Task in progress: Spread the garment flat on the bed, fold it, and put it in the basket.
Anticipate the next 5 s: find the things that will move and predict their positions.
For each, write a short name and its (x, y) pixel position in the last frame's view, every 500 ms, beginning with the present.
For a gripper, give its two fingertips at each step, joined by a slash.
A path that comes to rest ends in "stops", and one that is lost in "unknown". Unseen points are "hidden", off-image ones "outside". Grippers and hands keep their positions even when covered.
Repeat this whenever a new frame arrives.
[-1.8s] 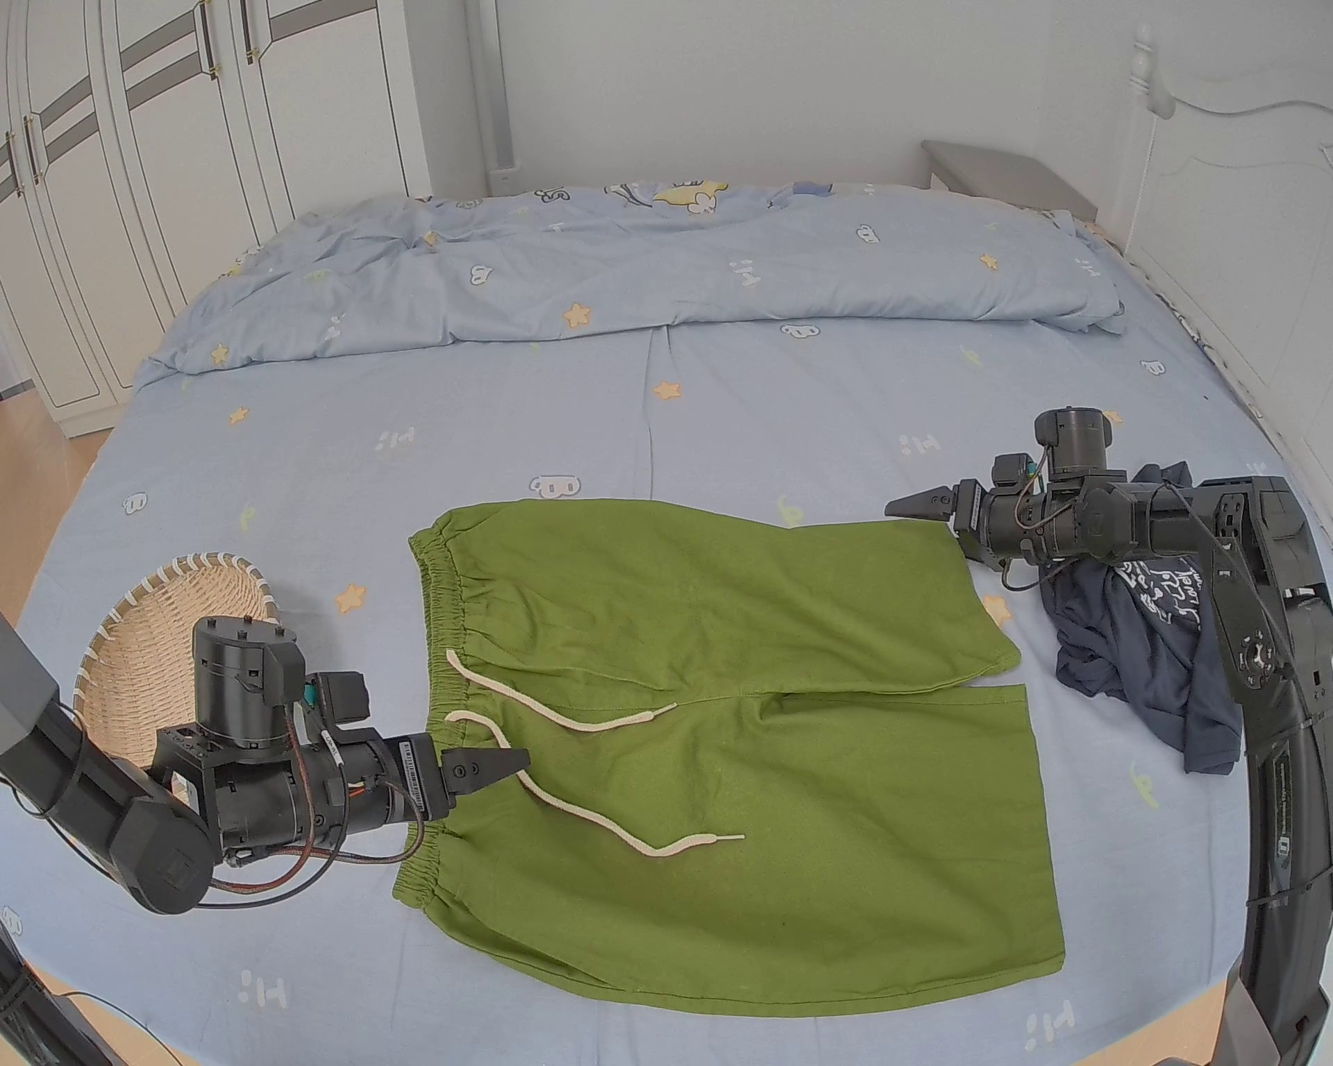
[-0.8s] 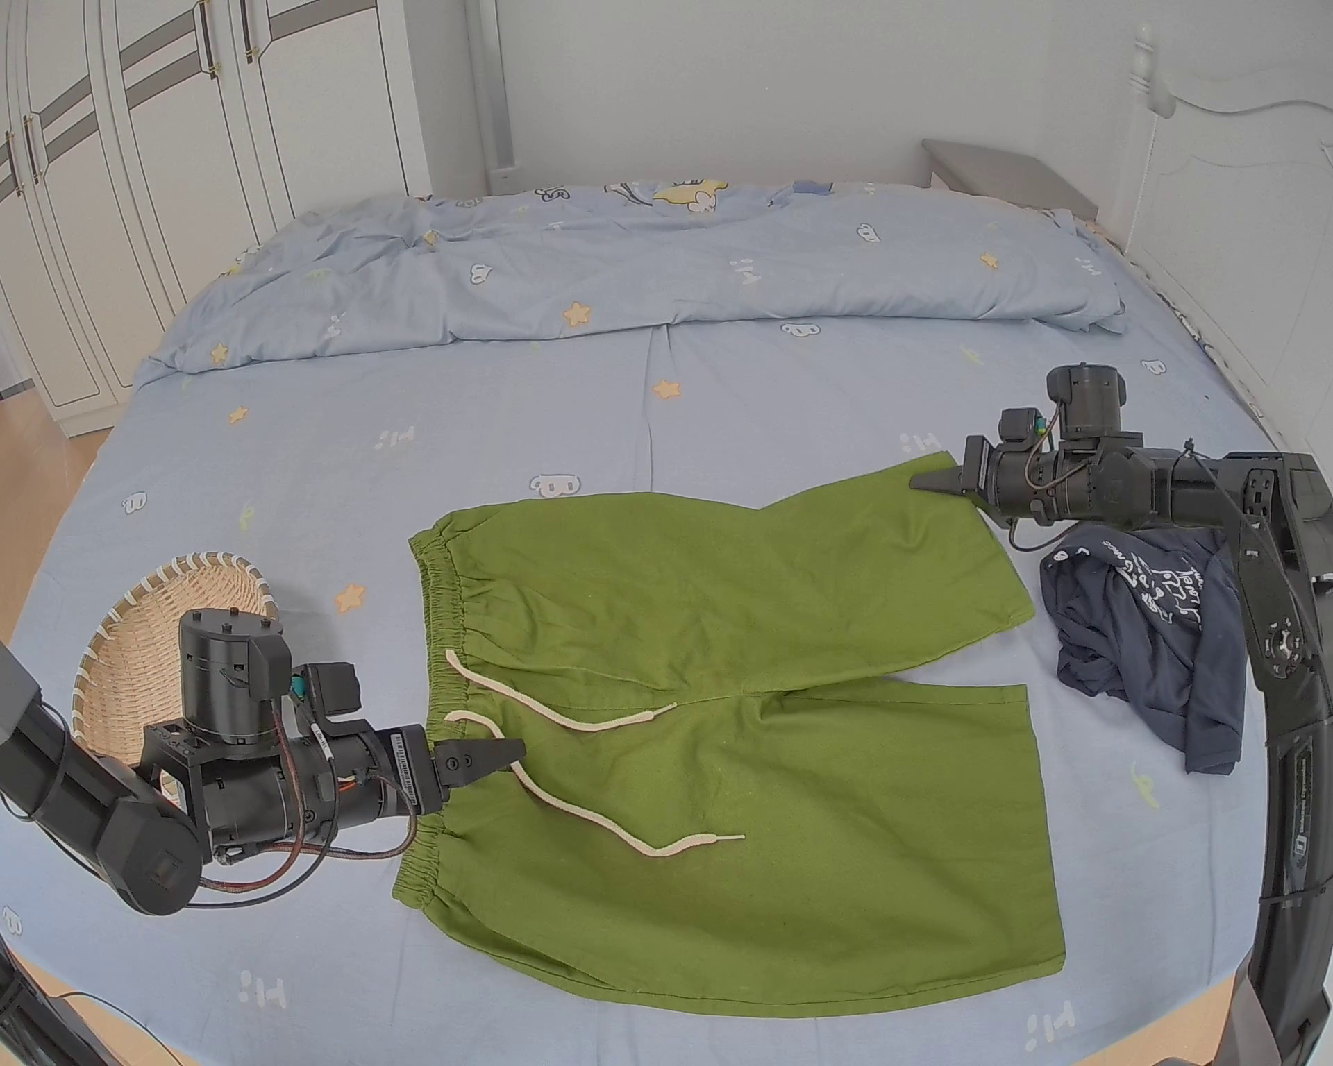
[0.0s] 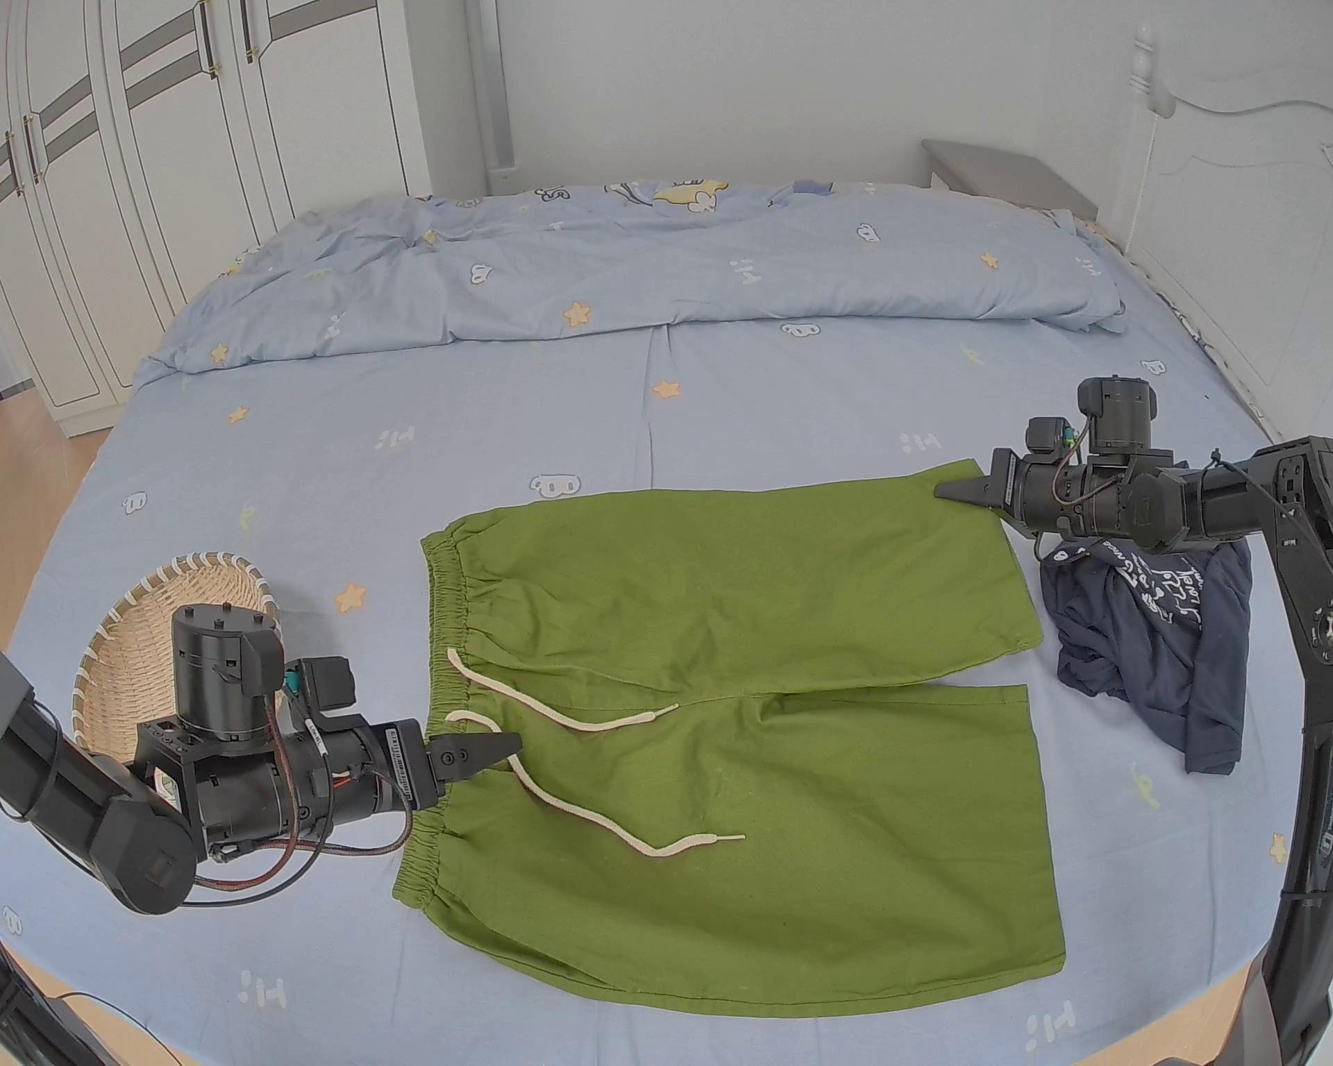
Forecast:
robot's left gripper: (424, 741)/(509, 731) (423, 738)/(508, 728) (421, 735)/(506, 724) (419, 730)/(504, 719) (419, 728)/(504, 716) (417, 727)/(502, 715) (416, 728)/(501, 716) (405, 698)/(489, 684) (394, 674)/(476, 659) (366, 692)/(448, 687) (364, 776)/(452, 767)
robot's right gripper: (935, 490)/(938, 491) (927, 483)/(969, 511) (921, 471)/(963, 506) (929, 470)/(972, 504) (909, 496)/(953, 529) (897, 483)/(941, 513) (900, 473)/(945, 505) (955, 417)/(996, 459) (1012, 418)/(1049, 473) (1062, 354)/(1078, 430) (1092, 278)/(1106, 369)

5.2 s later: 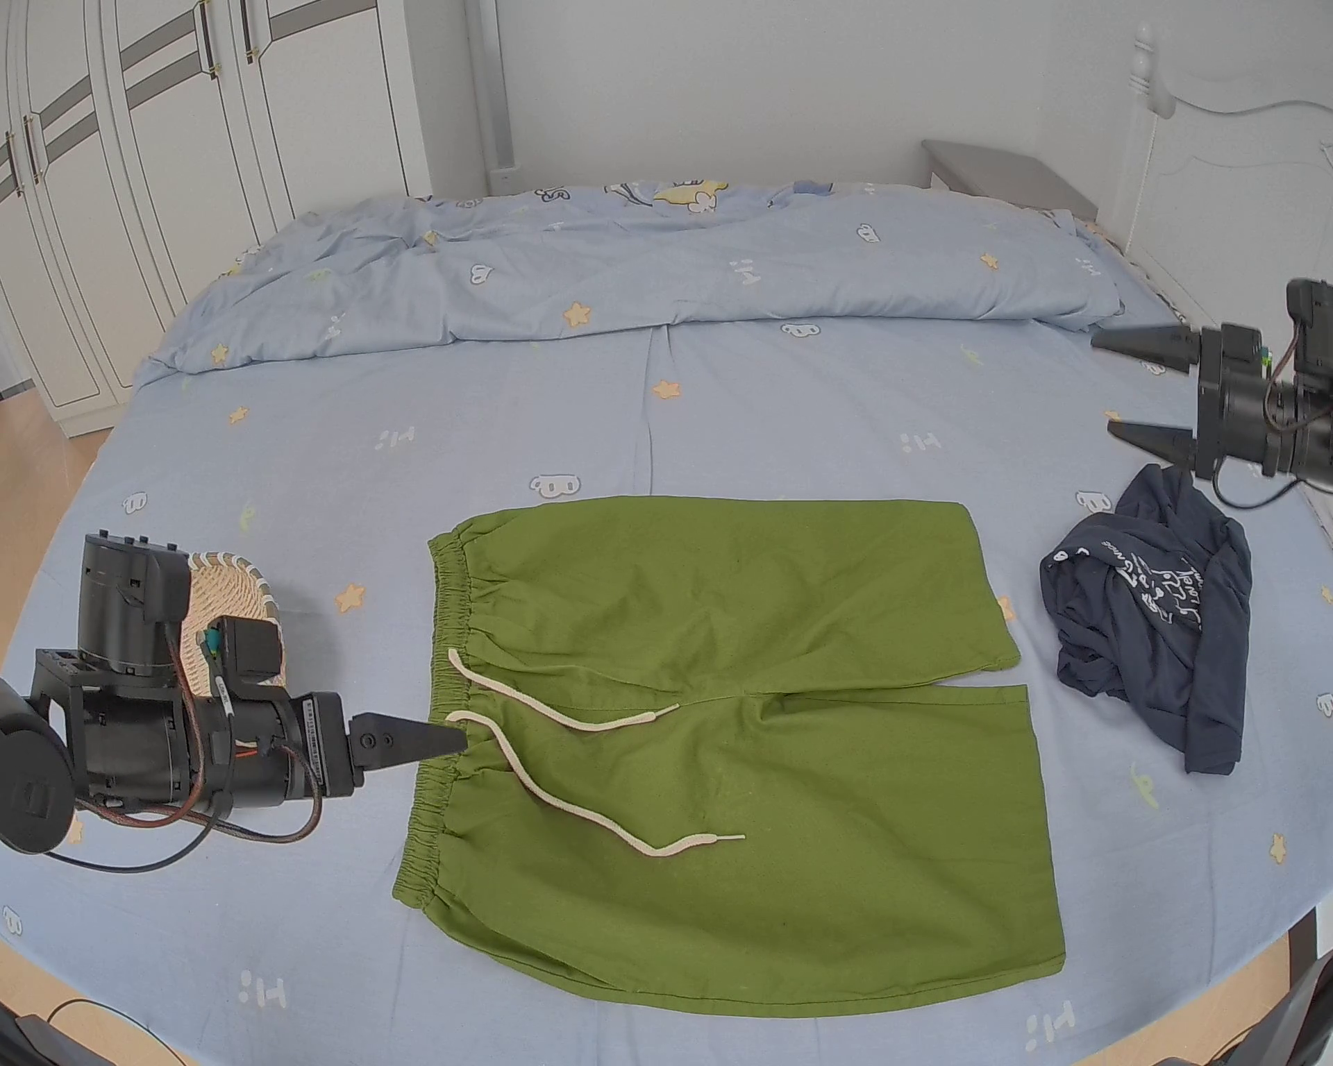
robot's left gripper: (368, 744)/(453, 729) (316, 747)/(382, 723) (294, 865)/(370, 900) (339, 801)/(420, 835) (362, 841)/(440, 865) (382, 842)/(458, 865) (413, 847)/(489, 864) (402, 850)/(478, 866) (432, 865)/(446, 868) (435, 865)/(440, 866) (422, 833)/(427, 834)
robot's right gripper: (1090, 347)/(1106, 427) (1140, 622)/(1145, 658) (1150, 789)/(1157, 779) (1134, 750)/(1140, 742) (1124, 748)/(1130, 742) (1122, 749)/(1129, 744) (1123, 747)/(1130, 742) (1122, 750)/(1129, 744) (1120, 753)/(1126, 747) (1120, 753)/(1126, 747) (1115, 774)/(1123, 769)

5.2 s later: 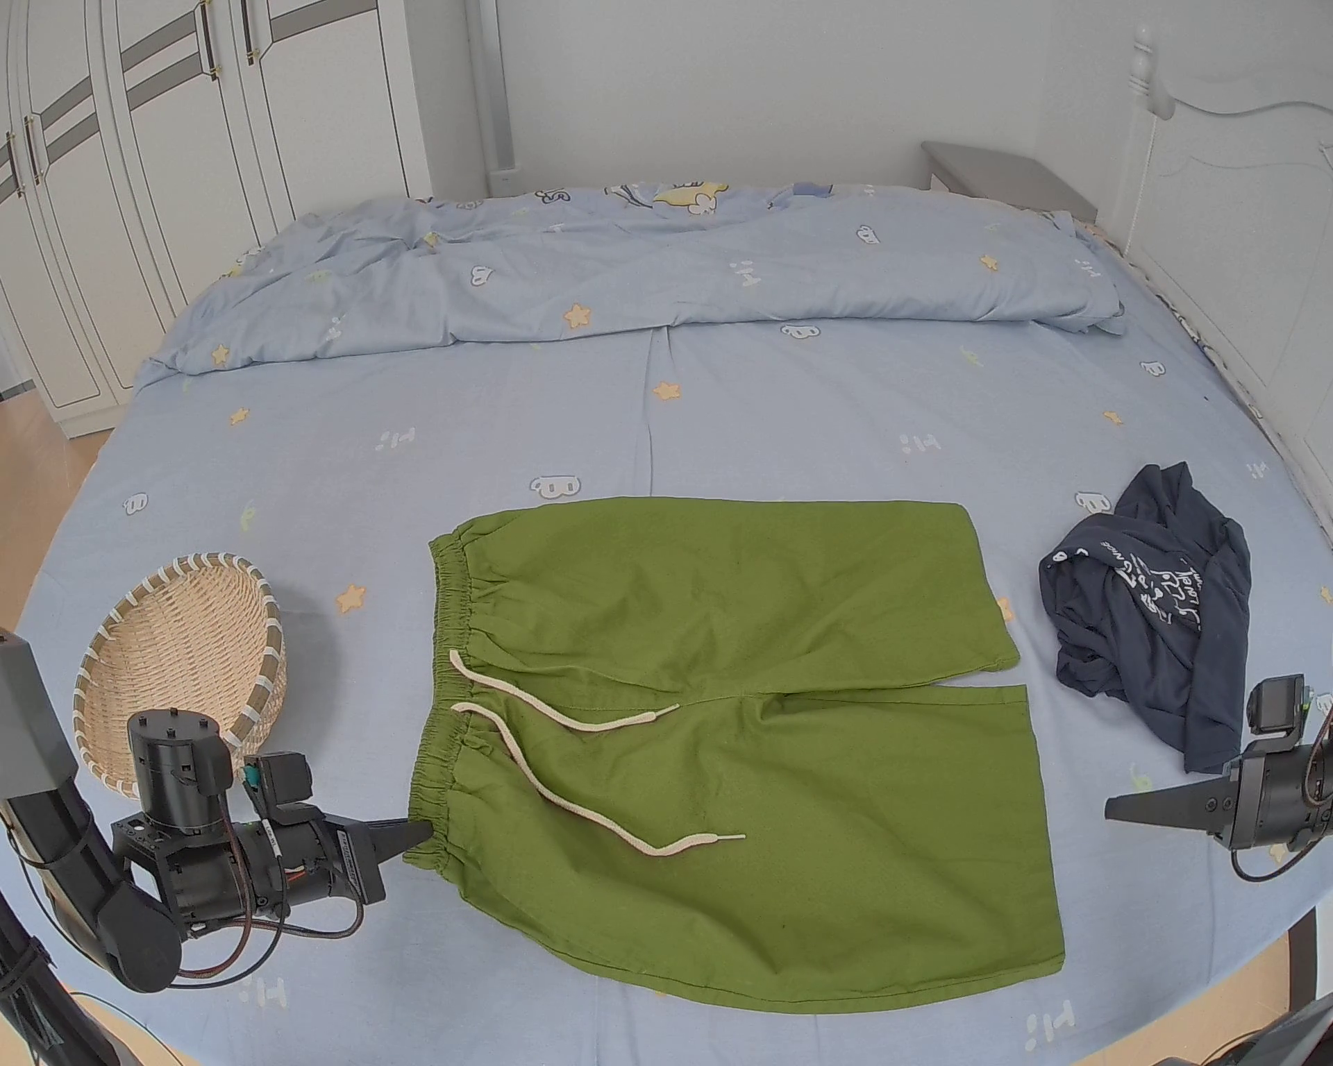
green drawstring shorts: (742, 743) (742, 741) (742, 741) (742, 741) (742, 741) (742, 738) (742, 737) (742, 737) (742, 733) (741, 719) (734, 674)
robot's left gripper: (416, 817)/(421, 818) (413, 809)/(418, 810) (413, 808)/(418, 809) (413, 807)/(417, 809) (411, 806)/(416, 807) (407, 797)/(412, 798) (407, 798)/(412, 799) (406, 798)/(411, 799) (401, 797)/(406, 798) (390, 781)/(394, 782) (380, 688)/(383, 686)
robot's right gripper: (1105, 807)/(1114, 801) (1060, 904)/(1084, 891) (1041, 956)/(1082, 942) (1031, 957)/(1081, 947) (1006, 967)/(1063, 952) (986, 976)/(1046, 959) (971, 976)/(1031, 956) (1002, 971)/(1005, 970) (1014, 955)/(1017, 954) (1036, 901)/(1039, 900) (1065, 764)/(1067, 764)

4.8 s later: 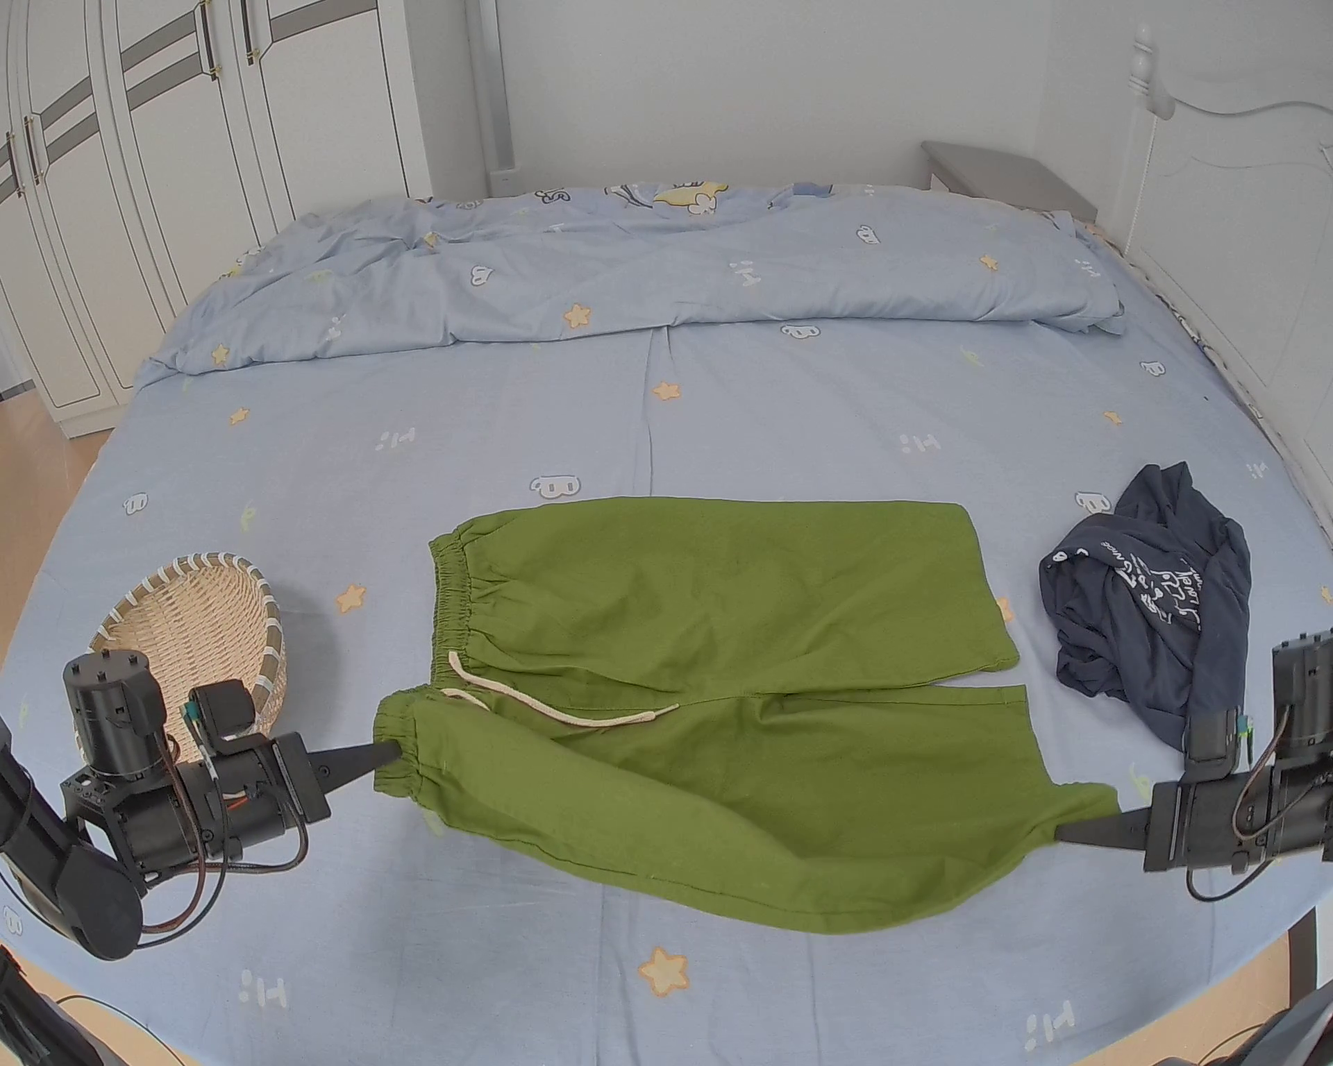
green drawstring shorts: (739, 702) (725, 633) (719, 589) (736, 566) (735, 547) (725, 540) (715, 554) (710, 564) stops
robot's left gripper: (383, 738)/(386, 737) (385, 606)/(387, 603) (392, 491)/(395, 487) (408, 459)/(411, 455) (412, 446)/(415, 443) (416, 442)/(419, 438) (414, 451)/(434, 428) (392, 499)/(438, 448) (383, 563)/(433, 507) (398, 589)/(454, 534) (423, 617)/(482, 565)
robot's right gripper: (1052, 832)/(1055, 832) (1072, 649)/(1074, 650) (1053, 503)/(1055, 505) (1013, 457)/(1016, 458) (983, 393)/(985, 395) (966, 403)/(968, 406) (942, 420)/(973, 448) (935, 473)/(974, 506) (961, 556)/(1000, 590) (979, 553)/(1018, 588) (984, 546)/(1023, 582)

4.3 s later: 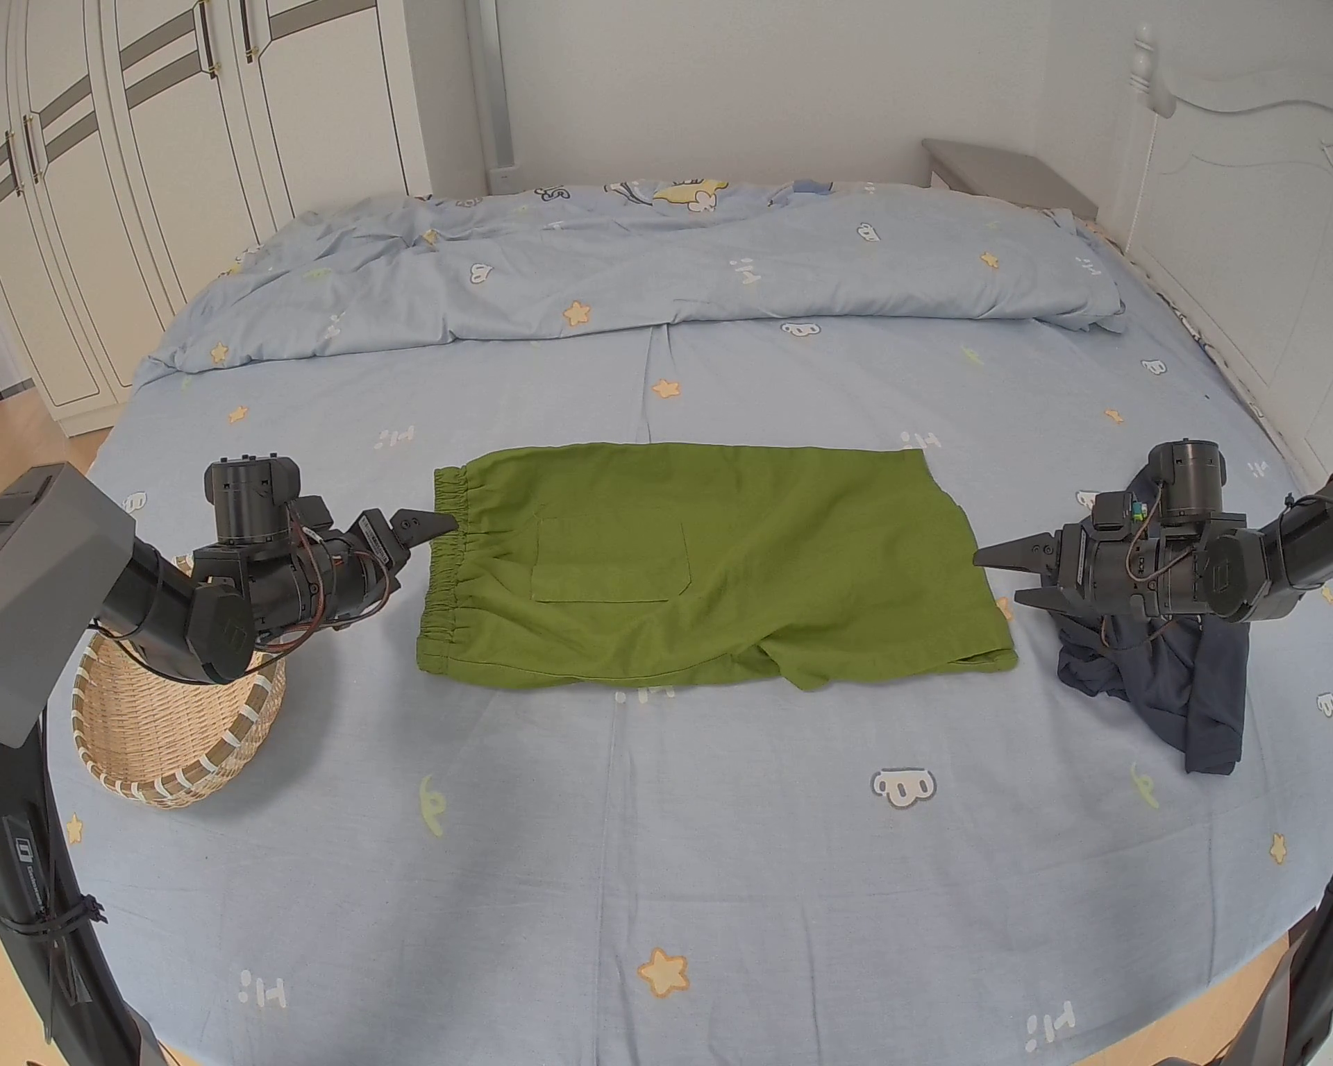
green drawstring shorts: (710, 564) (710, 564) (710, 564) (710, 564) (712, 562) (708, 561) (705, 560) (704, 560) (703, 575) (708, 629) (722, 710)
robot's left gripper: (390, 574)/(444, 519) (415, 609)/(473, 556) (436, 623)/(496, 571) (454, 626)/(516, 575) (472, 605)/(481, 598) (456, 592)/(464, 584) (454, 583)/(462, 576) (453, 581)/(462, 574) (449, 609)/(458, 602) (432, 643)/(441, 636) (426, 736)/(437, 730)
robot's right gripper: (972, 559)/(1011, 593) (984, 547)/(1022, 583) (985, 547)/(1023, 582) (985, 546)/(1023, 581) (985, 547)/(1023, 583) (975, 578)/(1014, 610) (941, 608)/(982, 637) (923, 605)/(951, 626) (956, 625)/(959, 628) (990, 695)/(993, 696) (1016, 773)/(1019, 774)

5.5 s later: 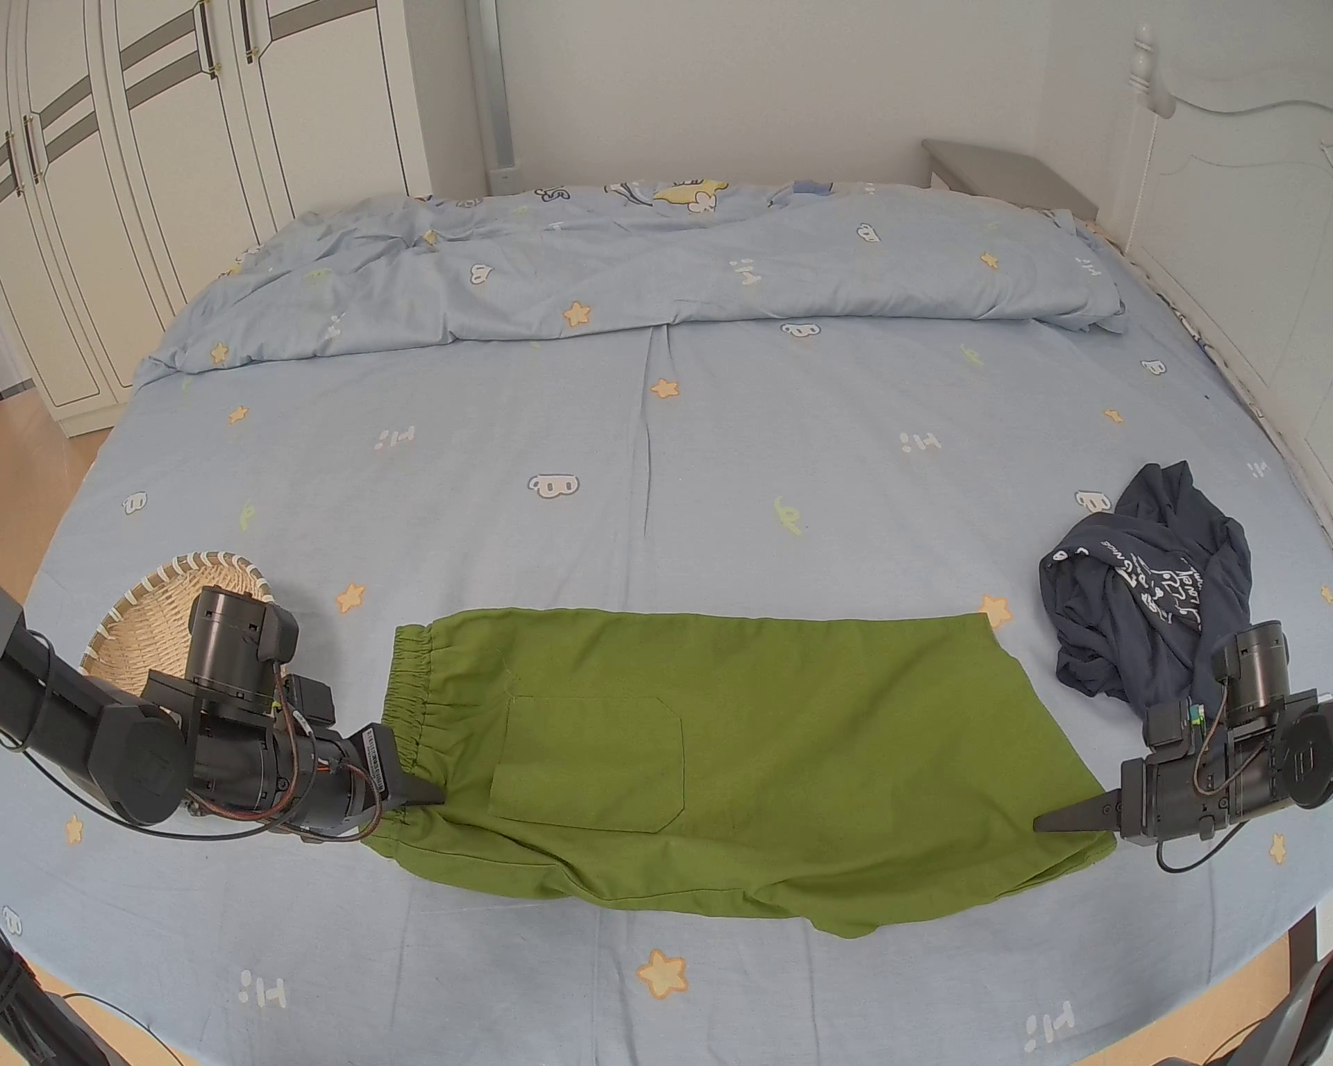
green drawstring shorts: (729, 766) (725, 779) (725, 779) (725, 779) (725, 779) (725, 779) (704, 780) (701, 778) (699, 776) (715, 775) (760, 775)
robot's left gripper: (422, 793)/(433, 787) (395, 806)/(458, 777) (387, 764)/(466, 728) (386, 751)/(461, 714) (410, 783)/(488, 750) (455, 784)/(464, 781) (399, 792)/(409, 789) (358, 744)/(368, 740) (429, 699)/(440, 693) (545, 665)/(560, 660) (690, 693)/(708, 690)
robot's right gripper: (1032, 822)/(1035, 822) (1022, 825)/(1049, 831) (1060, 777)/(1094, 793) (1101, 729)/(1132, 747) (1108, 701)/(1139, 719) stops

